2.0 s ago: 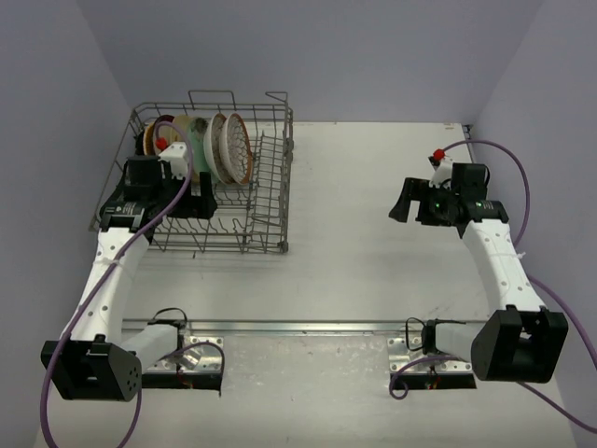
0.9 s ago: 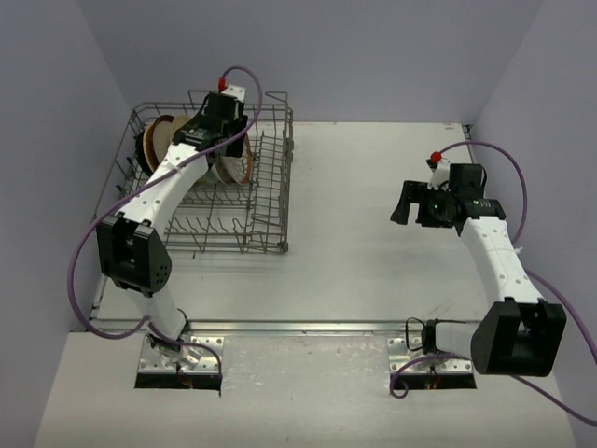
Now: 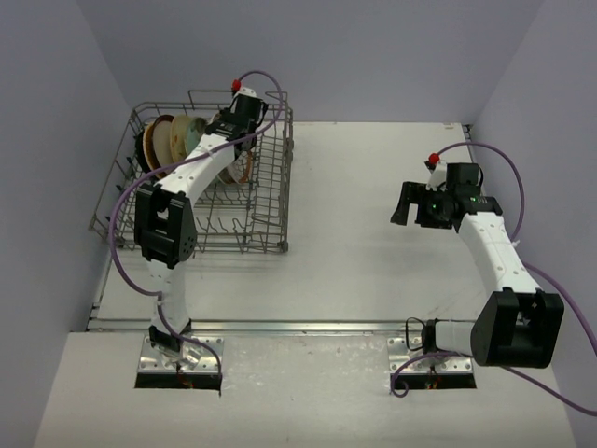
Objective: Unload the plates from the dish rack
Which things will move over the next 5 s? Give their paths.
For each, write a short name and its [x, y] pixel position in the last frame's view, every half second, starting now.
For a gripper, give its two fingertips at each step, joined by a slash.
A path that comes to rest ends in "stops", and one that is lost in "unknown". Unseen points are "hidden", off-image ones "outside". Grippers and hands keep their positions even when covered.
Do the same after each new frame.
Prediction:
petal-patterned plate with orange rim: [237, 148] [236, 142] [223, 94] [284, 160] [300, 191] [325, 204] [354, 208] [381, 212] [382, 217] stops
robot's left gripper: [223, 140]/[223, 141] [224, 133]/[225, 133] [183, 72]/[185, 73] [254, 139]/[255, 140] [282, 179]/[283, 180] [286, 186]/[287, 187] [227, 123]/[257, 132] [184, 112]/[221, 114] [172, 122]/[209, 122] [175, 126]/[208, 127] [188, 131]/[217, 136]
robot's right gripper: [393, 219]/[422, 222] [392, 219]/[421, 222] [391, 209]/[419, 210] [377, 158]/[399, 159] [339, 173]/[355, 169] [324, 195]/[324, 195] [386, 180]/[387, 180] [403, 210]/[404, 211] [401, 218]/[405, 219] [403, 220]/[422, 225] [424, 172]/[455, 176]

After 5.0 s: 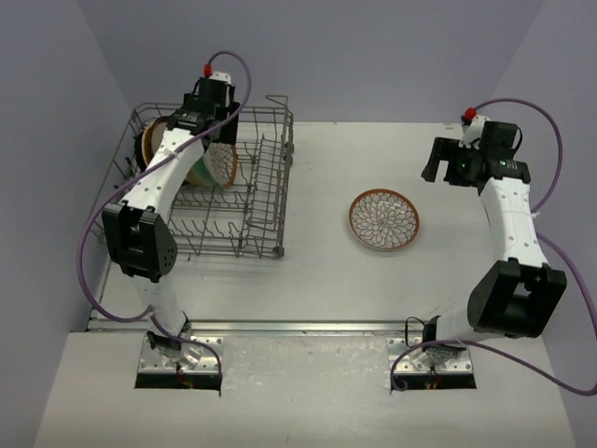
petal-patterned plate with orange rim: [219, 151] [220, 151] [220, 147] [220, 114] [240, 127] [287, 172] [293, 182] [327, 174] [376, 193] [382, 212] [385, 216]
robot's left gripper: [195, 130]/[222, 136] [202, 145]/[210, 147] [208, 132]/[210, 132] [181, 76]/[183, 77] [229, 104]/[232, 105] [270, 149]/[271, 150] [284, 165]/[285, 166] [268, 145]/[293, 160] [198, 122]/[232, 124] [192, 127]/[227, 128] [176, 128]/[214, 127]
robot's right gripper: [424, 173]/[455, 177] [423, 180]/[455, 185] [422, 183]/[453, 189] [418, 180]/[448, 185] [402, 162]/[425, 161] [350, 170]/[367, 161] [322, 187]/[330, 184] [342, 183]/[343, 183] [410, 200]/[410, 200] [405, 222]/[406, 222] [400, 213]/[419, 223]

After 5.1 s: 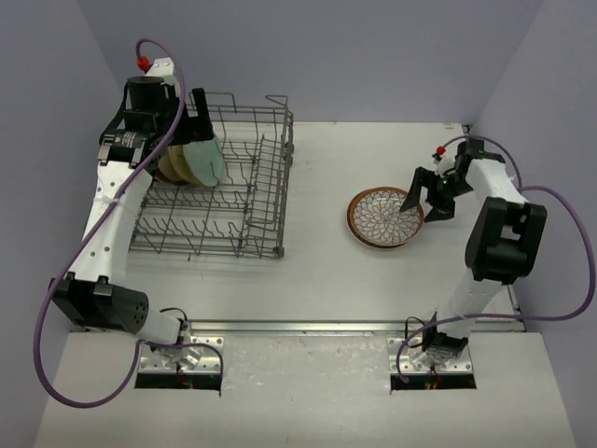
green plate with flower: [203, 153] [203, 153] [203, 153] [203, 153] [202, 149] [197, 124] [229, 115] [303, 185] [320, 197] [357, 202] [381, 210]
robot's left gripper: [172, 127]/[210, 126] [151, 126]/[183, 128] [166, 131]/[186, 134] [183, 148]/[194, 150] [194, 143]/[197, 143] [169, 109]/[172, 110] [208, 94]/[211, 95] [296, 183]/[297, 185] [296, 180]/[303, 190] [240, 116]/[263, 129] [229, 124]/[254, 132]
robot's right gripper: [402, 210]/[423, 219] [422, 183]/[452, 186] [412, 191]/[444, 191] [406, 195]/[437, 194] [404, 195]/[434, 194] [399, 192]/[429, 190] [385, 176]/[409, 171] [334, 183]/[349, 174] [332, 195]/[332, 194] [398, 194]/[400, 195] [395, 207]/[396, 208]

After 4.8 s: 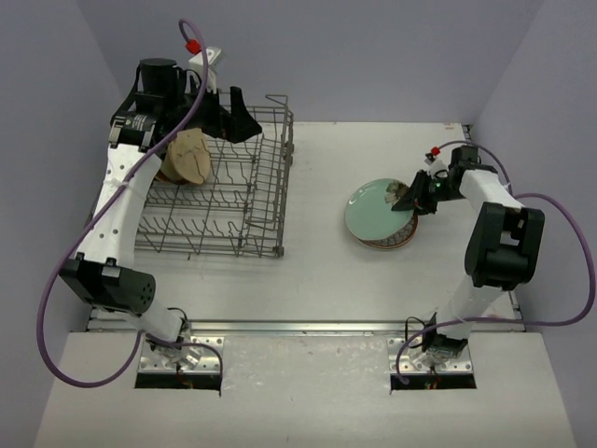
green plate with flower: [380, 209] [383, 212] [388, 216] stops
beige plate with bird: [189, 150] [189, 150] [189, 150] [189, 150] [189, 150] [190, 149] [187, 142] [191, 111] [242, 132] [282, 174] [327, 168]
robot's left gripper: [235, 116]/[260, 129] [209, 130]/[239, 133] [188, 130]/[221, 130] [169, 129]/[205, 128] [159, 133]/[184, 136] [170, 147]/[182, 149] [173, 142]/[175, 142] [141, 87]/[144, 87] [228, 122]/[229, 123] [260, 165]/[261, 166] [240, 148]/[259, 153]
robot's right gripper: [394, 209]/[396, 210] [395, 213]/[403, 218] [399, 216]/[415, 221] [414, 214]/[438, 212] [406, 197]/[436, 191] [405, 186]/[437, 181] [398, 190]/[429, 187] [392, 178]/[420, 175] [359, 166]/[376, 162] [310, 187]/[321, 181] [344, 178]/[345, 178]

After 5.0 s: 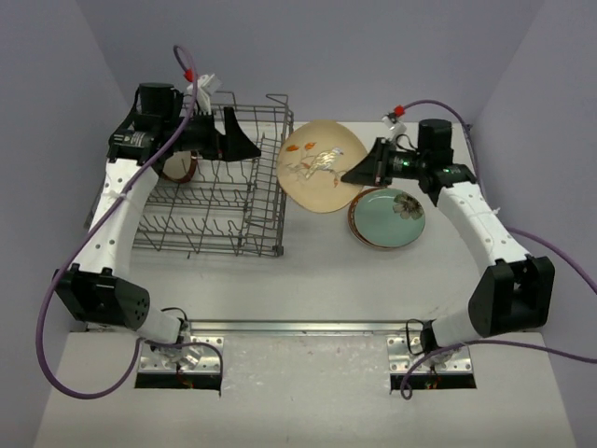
beige plate with bird: [323, 166] [389, 197] [387, 216] stops
robot's left gripper: [240, 147]/[259, 152] [210, 118]/[237, 123] [205, 126]/[233, 132] [194, 123]/[226, 129] [143, 106]/[185, 108] [136, 129]/[155, 131] [150, 132]/[159, 133] [148, 132]/[155, 133] [153, 133]/[158, 134] [155, 132]/[164, 133] [166, 128]/[170, 129]
robot's right gripper: [344, 178]/[345, 178] [405, 213]/[406, 214] [402, 230]/[403, 231] [402, 220]/[410, 229] [427, 193]/[452, 199] [423, 204]/[449, 208] [404, 204]/[430, 206] [403, 206]/[428, 207] [402, 206]/[427, 208] [399, 207]/[424, 208] [397, 206]/[421, 207]

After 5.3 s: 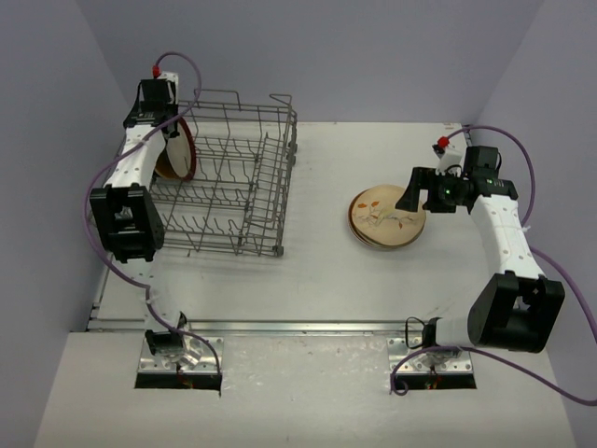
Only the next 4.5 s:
cream plate with dark red rim: [179, 147] [181, 145] [175, 141] [192, 127] [223, 119] [263, 158] [284, 183] [331, 182] [397, 190] [396, 210]
robot's left gripper: [163, 129]/[167, 130] [167, 127]/[170, 127] [160, 118]/[163, 119] [155, 97]/[159, 98] [195, 103]/[198, 103] [245, 140]/[247, 140] [260, 154]/[261, 155] [241, 134]/[259, 138] [221, 119]/[244, 122] [215, 121]/[240, 123]
robot's right gripper: [397, 205]/[421, 206] [396, 204]/[419, 206] [392, 197]/[414, 199] [382, 185]/[401, 187] [373, 173]/[386, 176] [319, 185]/[328, 183] [306, 179]/[307, 179] [360, 181]/[360, 182] [421, 205]/[423, 206] [419, 216]/[421, 217]

